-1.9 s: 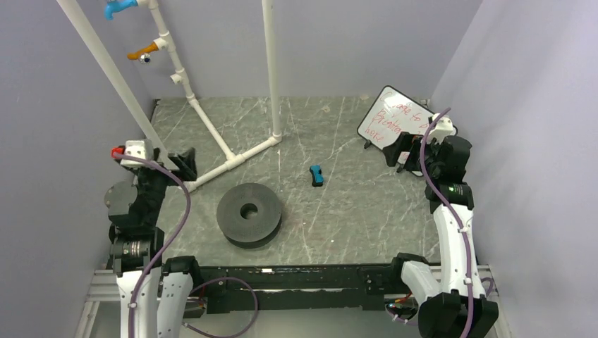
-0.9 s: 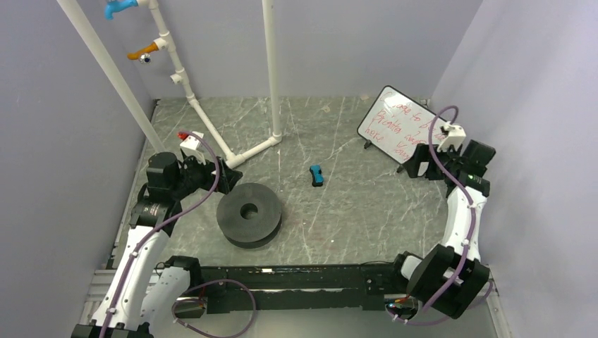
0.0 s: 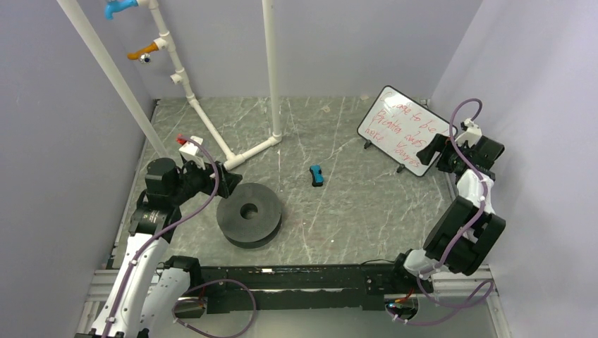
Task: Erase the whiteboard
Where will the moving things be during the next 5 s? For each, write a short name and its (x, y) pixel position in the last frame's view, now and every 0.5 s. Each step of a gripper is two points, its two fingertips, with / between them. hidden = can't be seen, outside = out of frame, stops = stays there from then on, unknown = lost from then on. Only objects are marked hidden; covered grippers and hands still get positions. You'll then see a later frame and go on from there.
whiteboard with red writing: (406, 130) (406, 130) (404, 129) (400, 122) (408, 108) (365, 139) (335, 166) (326, 150) (318, 148) (314, 149) (317, 155)
robot's left gripper: (218, 167)/(241, 176) (218, 168)/(241, 177) (218, 168)/(241, 177) (218, 168)/(241, 177) (228, 167)/(247, 177) (252, 163)/(266, 176) (260, 162)/(272, 175) (263, 160)/(273, 174) (276, 164)/(276, 166) (272, 168)/(272, 168) (275, 169)/(275, 169)
robot's right gripper: (419, 153)/(441, 159) (419, 156)/(437, 163) (418, 153)/(427, 155) (415, 147)/(416, 147) (421, 132)/(422, 132) (391, 156)/(392, 156) (369, 175)/(369, 174) (365, 155)/(365, 154) (363, 150)/(363, 149) (358, 152)/(358, 149) (346, 164)/(346, 163)

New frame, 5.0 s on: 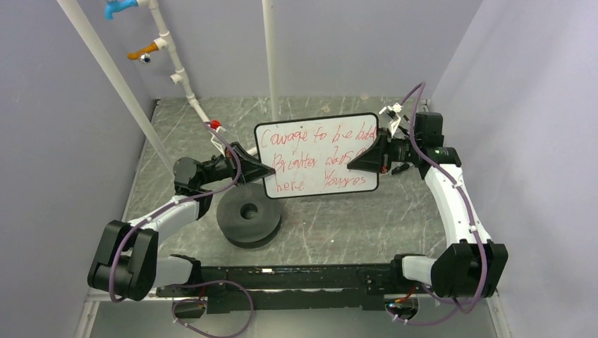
whiteboard with red writing: (318, 156) (342, 144) (365, 148) (381, 151) (382, 152) (377, 157) (370, 163) (362, 169) (351, 174) stops
blue eraser: hidden (317, 176) (317, 176) (317, 176) (318, 174) (314, 171) (305, 166) (296, 162) (281, 161) (285, 158) (289, 156)
robot's left gripper: (275, 169)/(275, 169) (253, 145)/(259, 154) (278, 158)/(298, 162) (313, 166)/(331, 164) (314, 171)/(326, 170) (309, 173)/(323, 173) (316, 173)/(318, 174) (301, 165)/(302, 165) (281, 160)/(282, 161) (286, 156)/(286, 156) (284, 155)/(285, 155)
robot's right gripper: (346, 164)/(346, 164) (364, 157)/(364, 157) (384, 165)/(385, 165) (394, 164)/(395, 164) (394, 165)/(395, 165) (393, 165)/(394, 165) (393, 165)/(394, 165) (383, 175)/(383, 175) (370, 182)/(370, 182) stops

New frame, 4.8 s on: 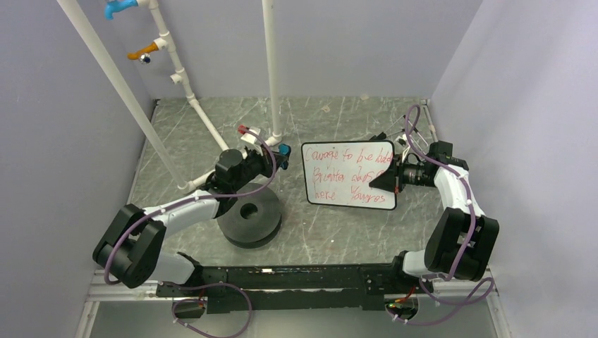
blue eraser: (283, 156) (302, 157) (308, 150) (309, 147) (307, 149) (310, 150) (306, 151) (307, 157) (311, 156) stops
robot's left gripper: (285, 155)/(285, 155) (301, 155)/(301, 156) (308, 149)/(309, 149) (308, 145)/(309, 145) (309, 151)/(309, 151) (310, 154)/(311, 154) (306, 158)/(307, 159) (307, 154)/(307, 155) (310, 162)/(310, 163) (314, 153)/(314, 153) (312, 153)/(313, 153)

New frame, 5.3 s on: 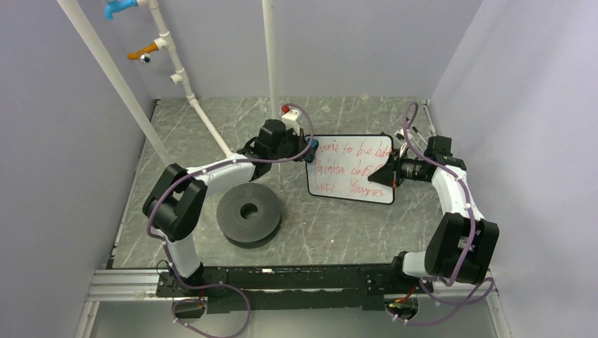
blue eraser: (311, 150) (311, 151) (314, 155) (317, 162) (318, 164) (319, 155) (318, 154) (319, 154) (321, 152) (322, 158) (323, 166)
robot's left gripper: (312, 150)/(312, 150) (312, 152)/(313, 152) (316, 155)/(317, 155) (312, 158)/(312, 159) (320, 165)/(321, 165) (318, 150)/(318, 151) (317, 160)/(318, 160) (319, 148)/(319, 148) (322, 152)/(322, 152) (320, 156)/(320, 156) (320, 163)/(320, 163)

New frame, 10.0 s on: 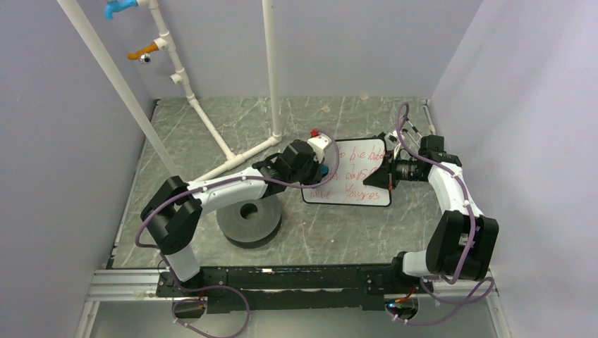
blue eraser: (320, 175) (332, 156) (334, 167) (331, 164) (332, 163) (331, 169) (336, 163) (339, 163) (340, 171) (345, 166) (335, 168)
robot's left gripper: (319, 174)/(320, 175) (331, 152)/(332, 152) (335, 165)/(335, 165) (326, 165)/(327, 165) (331, 160)/(331, 160) (327, 168)/(327, 168) (339, 152)/(340, 152) (334, 169)/(335, 169) (338, 166)/(339, 167) (345, 166)/(346, 166) (333, 166)/(333, 166)

